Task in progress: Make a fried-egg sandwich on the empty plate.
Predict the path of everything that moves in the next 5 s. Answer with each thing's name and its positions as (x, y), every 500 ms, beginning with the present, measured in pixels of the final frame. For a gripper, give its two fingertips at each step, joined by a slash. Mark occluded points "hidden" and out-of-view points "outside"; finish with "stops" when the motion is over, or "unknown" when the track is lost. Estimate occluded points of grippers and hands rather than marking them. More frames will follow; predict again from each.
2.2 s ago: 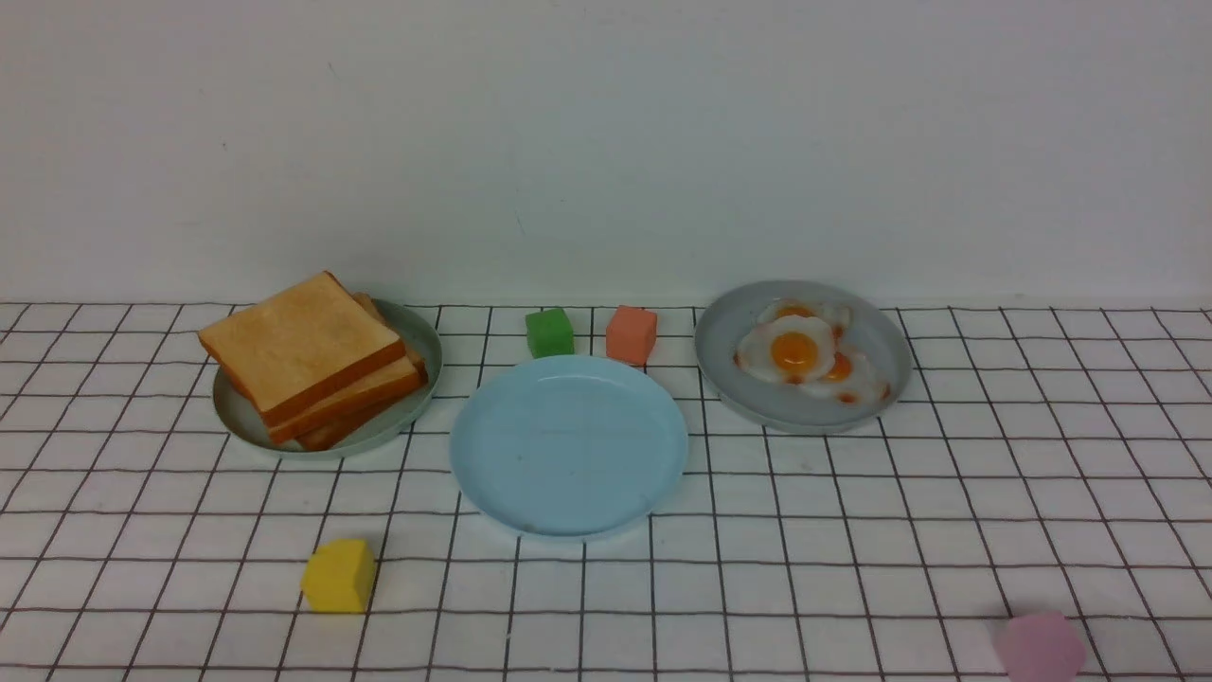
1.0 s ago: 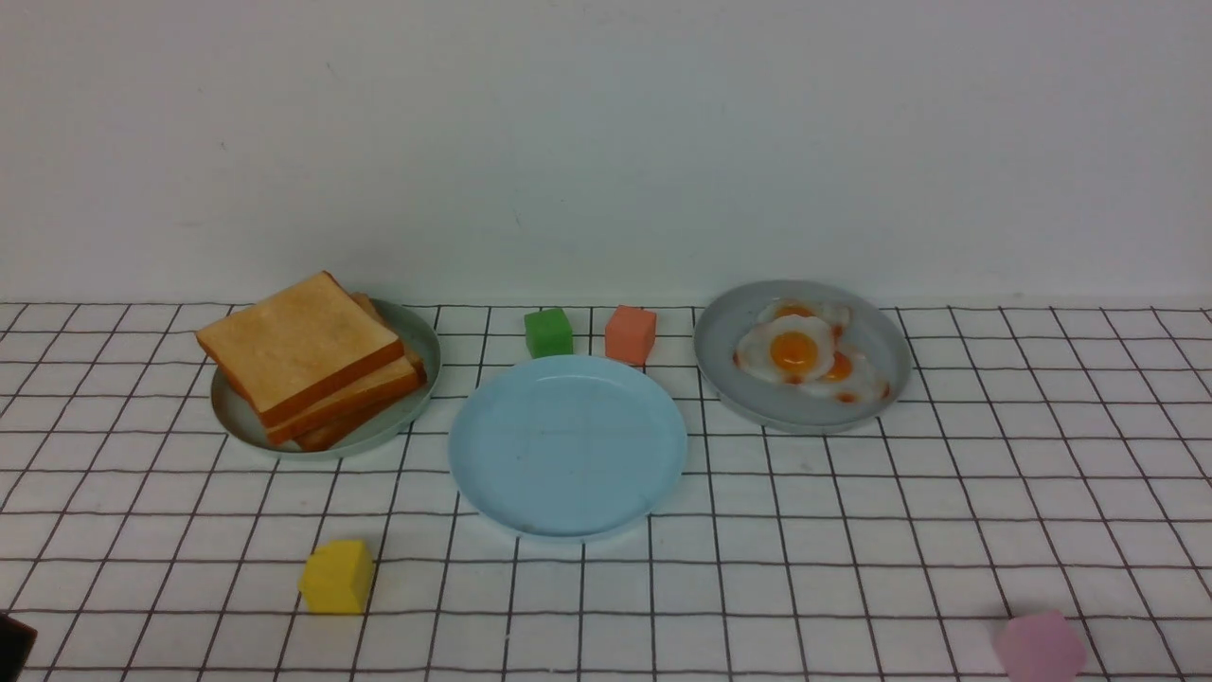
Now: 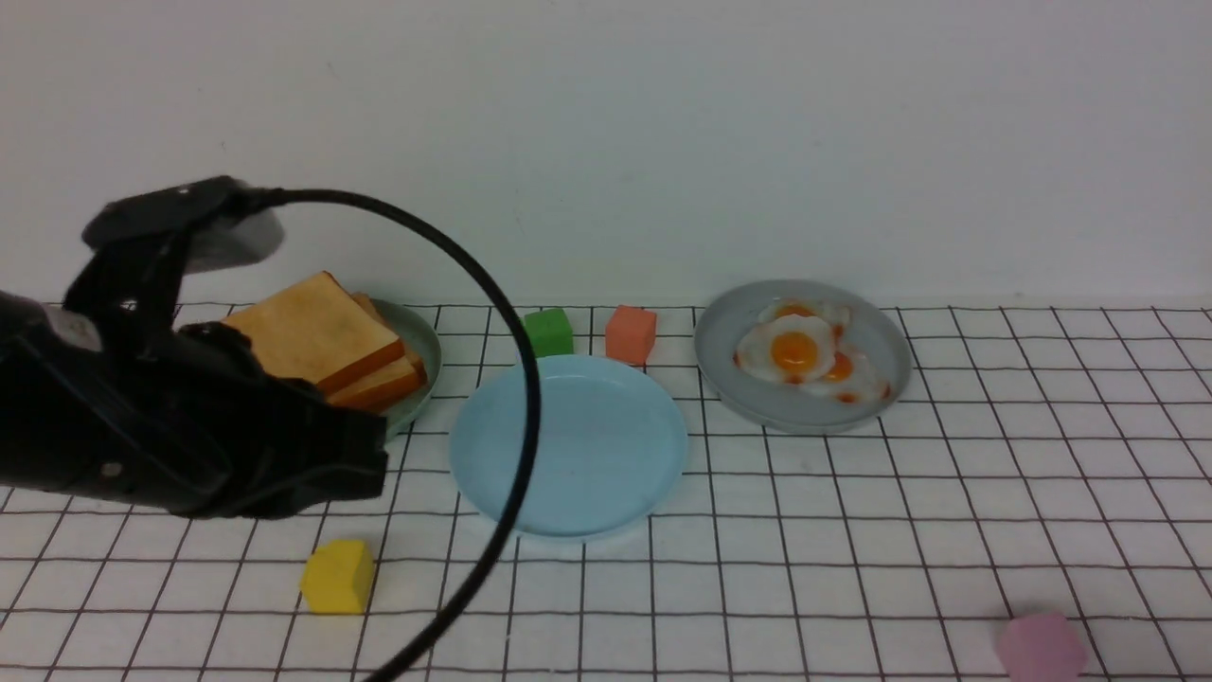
toast slice: (301, 347) (301, 347) (301, 347) (301, 347) (294, 347) (335, 358) (532, 394) (560, 425) (581, 449) stops
robot's left gripper: (365, 471)/(365, 471) (340, 457)/(340, 457) (330, 330)/(332, 331) (317, 323)/(370, 352) (331, 358)/(361, 375) (337, 304)/(345, 308) (585, 376)/(592, 381) (614, 402)/(632, 415) (622, 325)/(650, 338) (412, 326)/(412, 326) (224, 408)/(224, 408)
robot's right gripper: outside outside (1130, 538)/(1132, 536) (1126, 537)/(1129, 535) (1114, 546)/(1118, 543) (1114, 560)/(1118, 556) (1123, 544)/(1129, 540) (1123, 544)/(1129, 540) (1092, 504)/(1099, 500) (897, 378)/(915, 376) (807, 326)/(847, 328)

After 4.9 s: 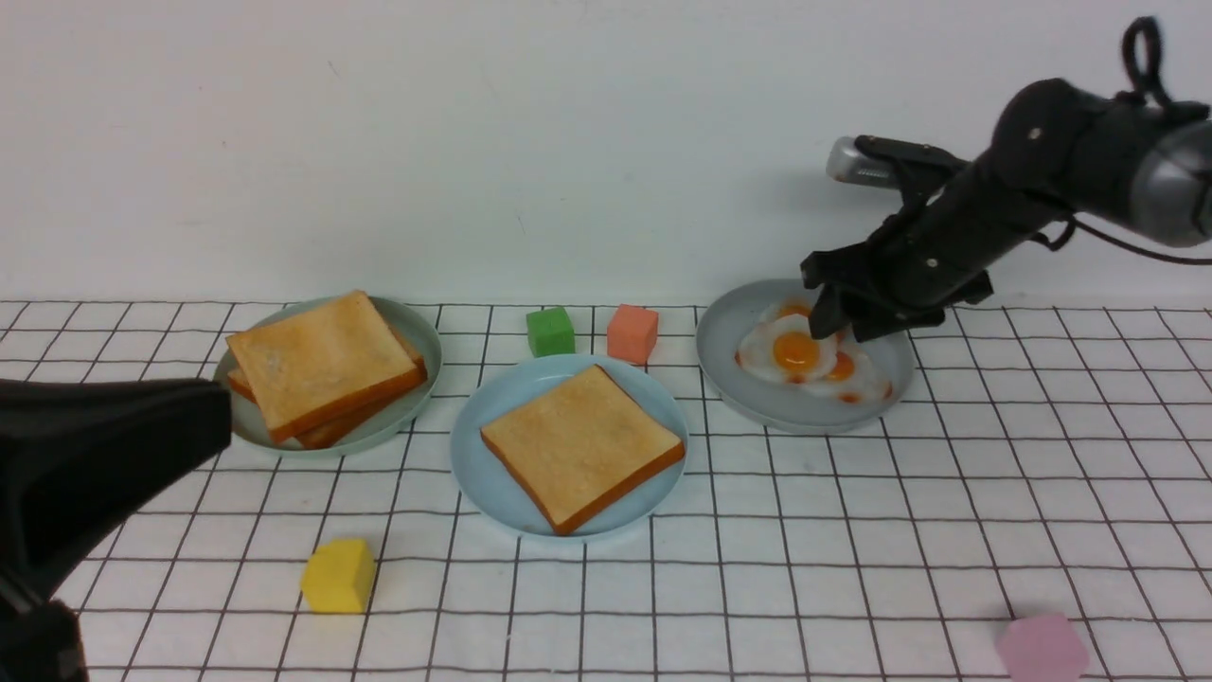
fried egg: (788, 350) (788, 350) (788, 350) (778, 350) (773, 343) (751, 307) (671, 339) (579, 414) (569, 438) stops
robot's left gripper: (224, 415)/(224, 415) (245, 401)/(245, 401) (245, 397)/(245, 397) (245, 398)/(245, 398) (246, 399)/(246, 399) (246, 399)/(246, 399) (246, 400)/(246, 400) (246, 402)/(246, 402) (247, 425)/(248, 425) (380, 499)/(380, 499) (357, 375)/(360, 375)
robot's right gripper: (813, 330)/(853, 332) (797, 321)/(835, 323) (797, 328)/(834, 329) (810, 326)/(824, 327) (811, 322)/(820, 322) (809, 226)/(818, 227) (668, 318)/(677, 319) (605, 378)/(613, 380) (600, 398)/(643, 410) (872, 312)/(889, 310) (1152, 411)/(1157, 409)

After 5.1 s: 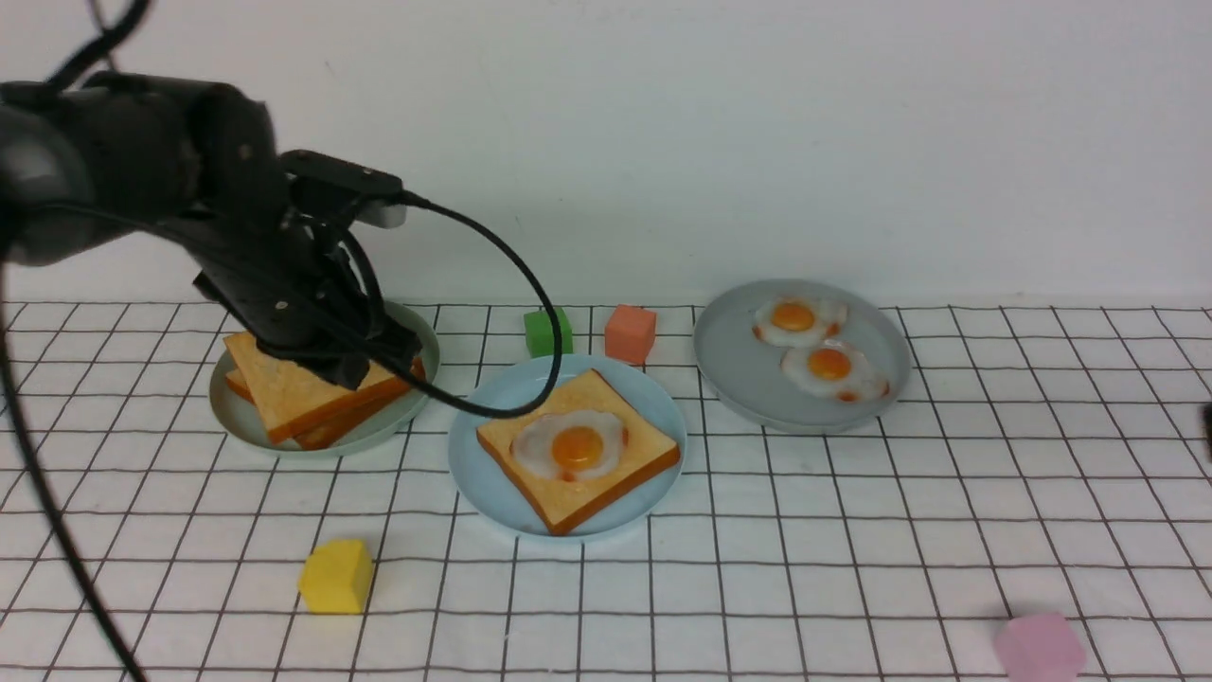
toast slice: (326, 366) (326, 366) (318, 350) (310, 335) (400, 318) (554, 409) (565, 424) stops
robot's left gripper: (345, 373)/(356, 377) (309, 359)/(359, 397) (321, 383)/(359, 416) (330, 359)/(339, 366) (442, 305)/(451, 312) (577, 426)/(585, 434) (596, 436)/(608, 448) (590, 412)/(632, 453) (655, 261)/(655, 261) (206, 615)/(206, 615) outside

